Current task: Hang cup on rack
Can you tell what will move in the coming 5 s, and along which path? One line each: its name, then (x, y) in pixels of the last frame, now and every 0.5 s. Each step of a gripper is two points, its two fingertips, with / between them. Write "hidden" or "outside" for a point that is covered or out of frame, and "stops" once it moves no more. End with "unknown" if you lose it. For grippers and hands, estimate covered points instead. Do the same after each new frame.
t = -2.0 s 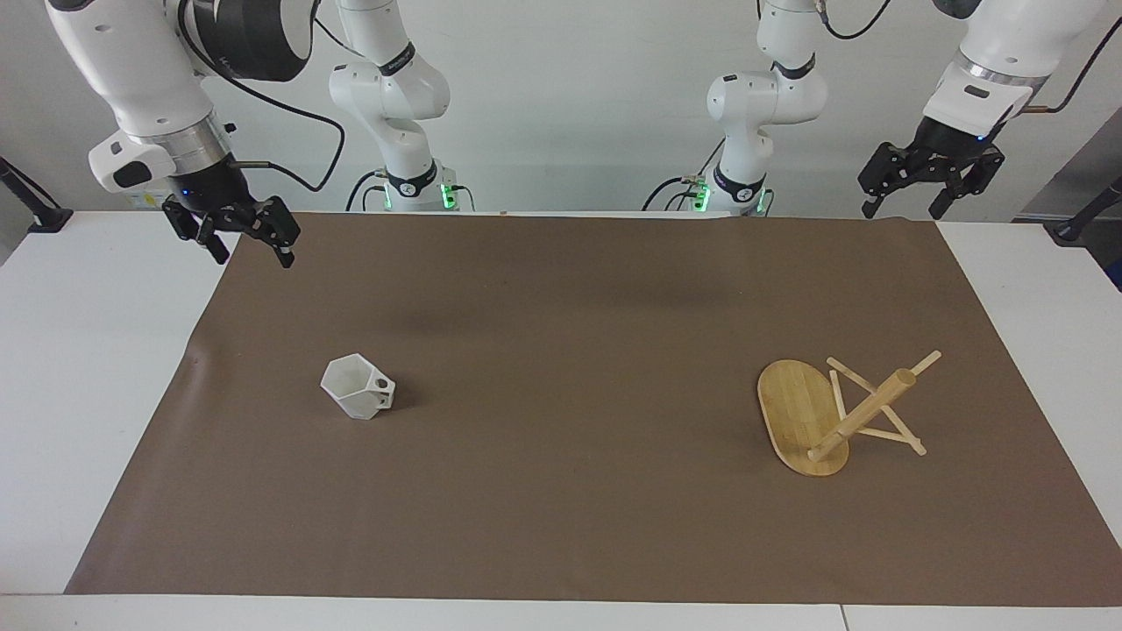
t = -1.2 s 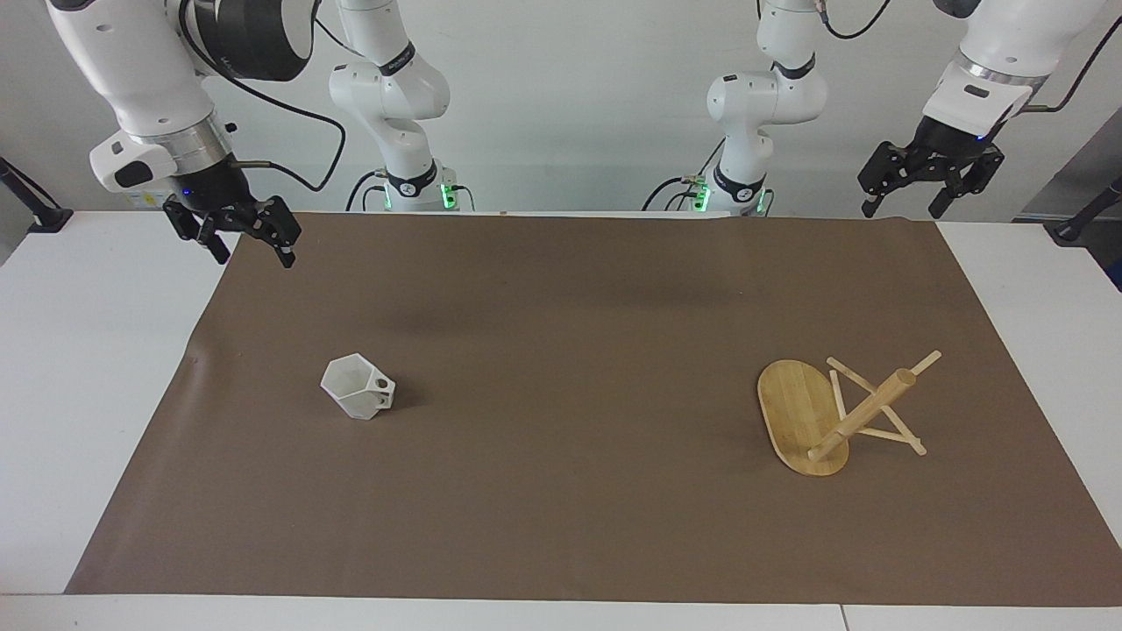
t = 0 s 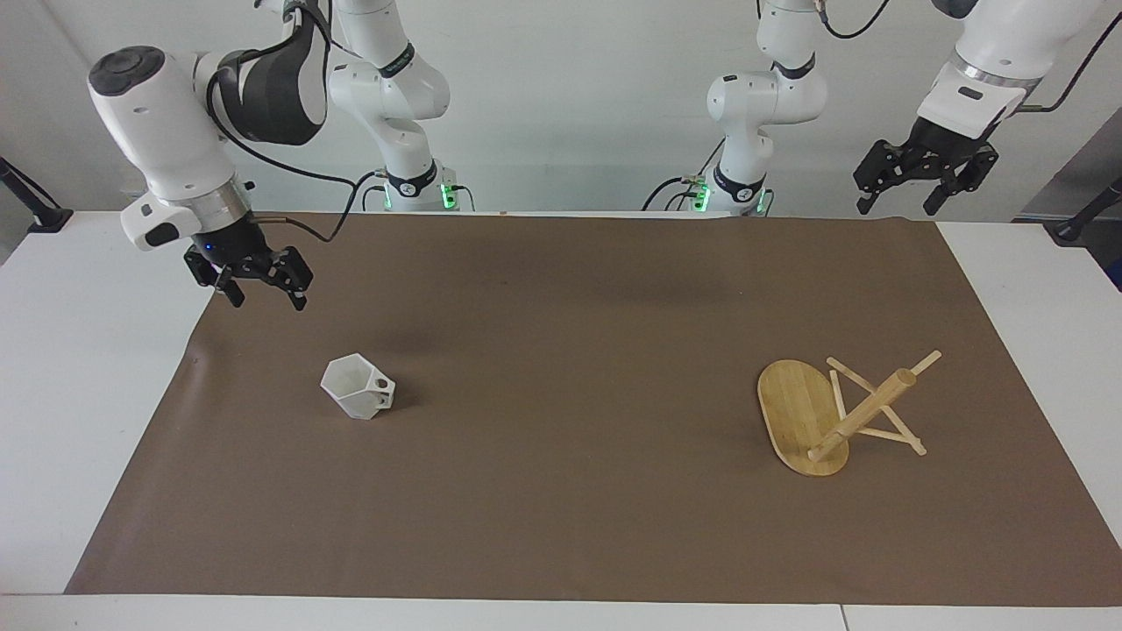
white hexagonal cup: (358, 386) (358, 386) (358, 386) (358, 386) (358, 386) (358, 386) (358, 386) (358, 386) (359, 387) (400, 381) (481, 351)
robot's left gripper: (866, 208)/(929, 208) (866, 208)/(929, 208) (869, 208)/(932, 207) (870, 208)/(933, 207) (867, 203)/(929, 202) (868, 200)/(929, 199) (871, 198)/(932, 196) (870, 198)/(930, 196) (873, 197)/(933, 195) (862, 197)/(922, 194) (829, 207)/(879, 198)
robot's right gripper: (242, 303)/(299, 306) (273, 359)/(329, 360) (294, 376)/(347, 377) (298, 374)/(349, 375) (298, 371)/(346, 378) (309, 373)/(349, 378) (330, 378)/(332, 378) (330, 378)/(332, 378) (329, 379)/(331, 379) (361, 379)/(363, 379) (451, 358)/(452, 357)

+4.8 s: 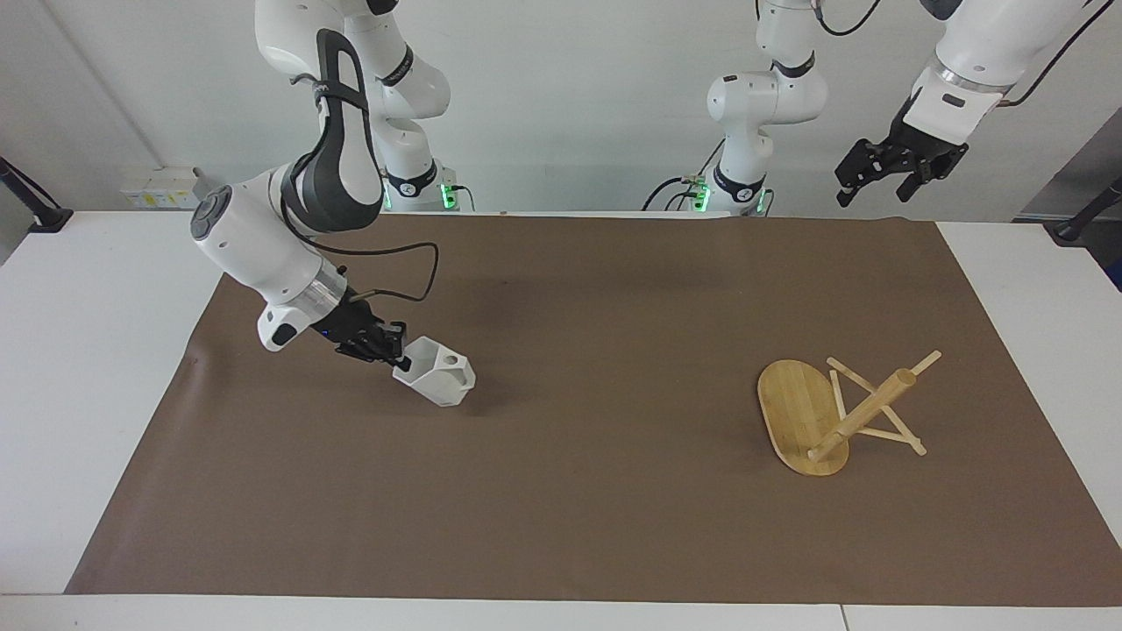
white hexagonal cup: (435, 372) (536, 328) (623, 286) (681, 256) (704, 248) (703, 249) (703, 249) (703, 248) (701, 247) (695, 247) (691, 249)
robot's left gripper: (846, 200)/(903, 195) (794, 217)/(831, 201) (770, 235)/(775, 205) (754, 253)/(733, 208) (763, 265)/(739, 217) (757, 275)/(734, 227) (745, 283)/(723, 234) (732, 283)/(712, 233) (727, 281)/(711, 243) (723, 281)/(708, 244) (718, 279)/(704, 243)
robot's right gripper: (402, 368)/(404, 368) (508, 339)/(509, 338) (590, 287)/(591, 286) (665, 259)/(666, 258) (669, 259)/(670, 258) (668, 259)/(670, 258) (669, 259)/(670, 258) (669, 259)/(670, 258) (667, 260)/(668, 259) (664, 263)/(670, 257) (647, 272)/(676, 240)

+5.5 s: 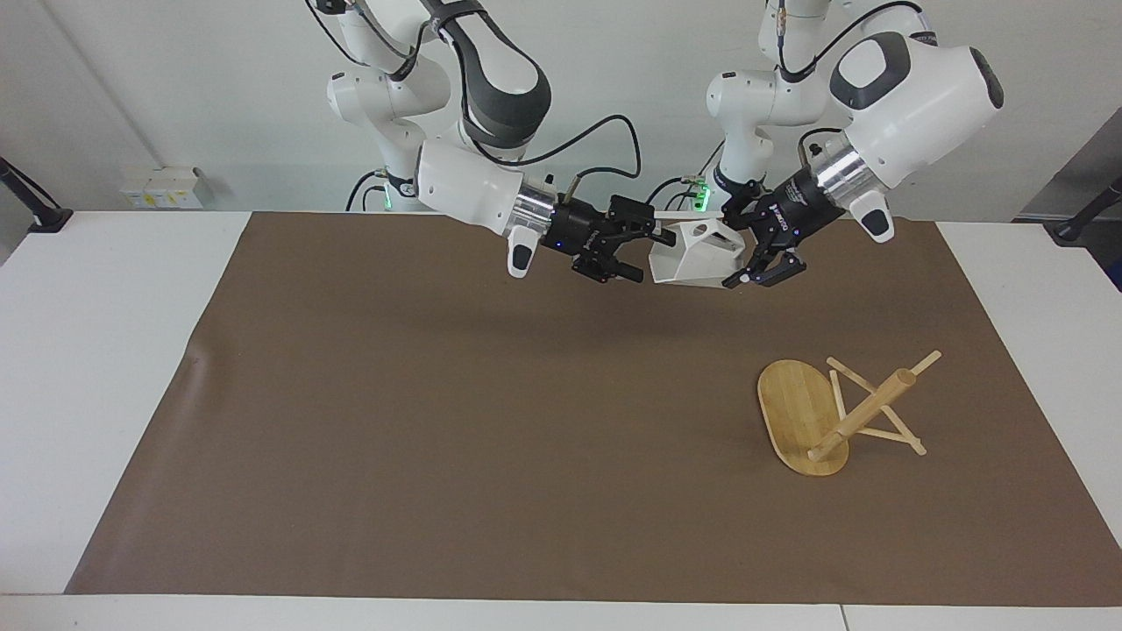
white hexagonal cup: (696, 252) (717, 292) (742, 324) (766, 348) (785, 368) (802, 376) (817, 383) (828, 392) (839, 396) (838, 399) (837, 406)
robot's left gripper: (727, 284)/(710, 248) (748, 315)/(722, 281) (775, 333)/(742, 303) (797, 346)/(760, 321) (808, 365)/(770, 344) (821, 370)/(782, 351) (831, 375)/(792, 359) (836, 382)/(799, 369) (843, 383)/(808, 374) (843, 383)/(805, 373) (849, 378)/(799, 364)
robot's right gripper: (643, 276)/(673, 242) (604, 317)/(642, 283) (533, 354)/(578, 326) (411, 366)/(463, 344) (368, 339)/(424, 330) (334, 316)/(393, 310) (305, 291)/(367, 288) (266, 262)/(327, 266) (236, 239)/(297, 246) (226, 244)/(287, 251) (223, 249)/(283, 256)

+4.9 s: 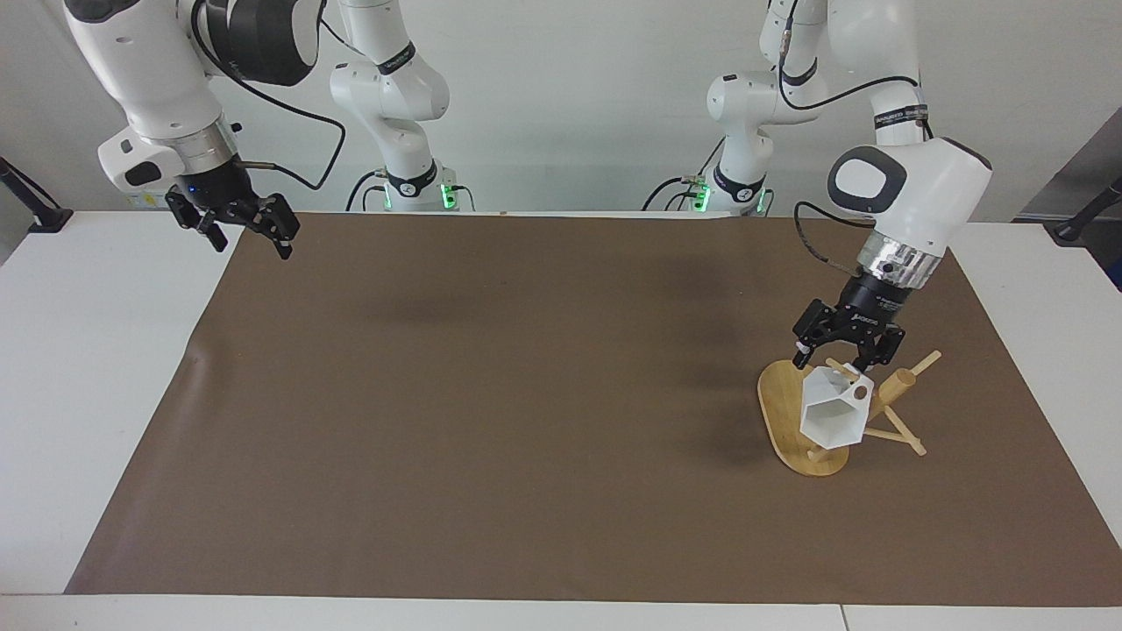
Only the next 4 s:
robot's left gripper: (850, 380)/(802, 367) (840, 361)/(787, 333) (819, 334)/(783, 291) (800, 292)/(811, 257) (812, 277)/(852, 262) (844, 260)/(900, 259) (864, 240)/(923, 240) stops

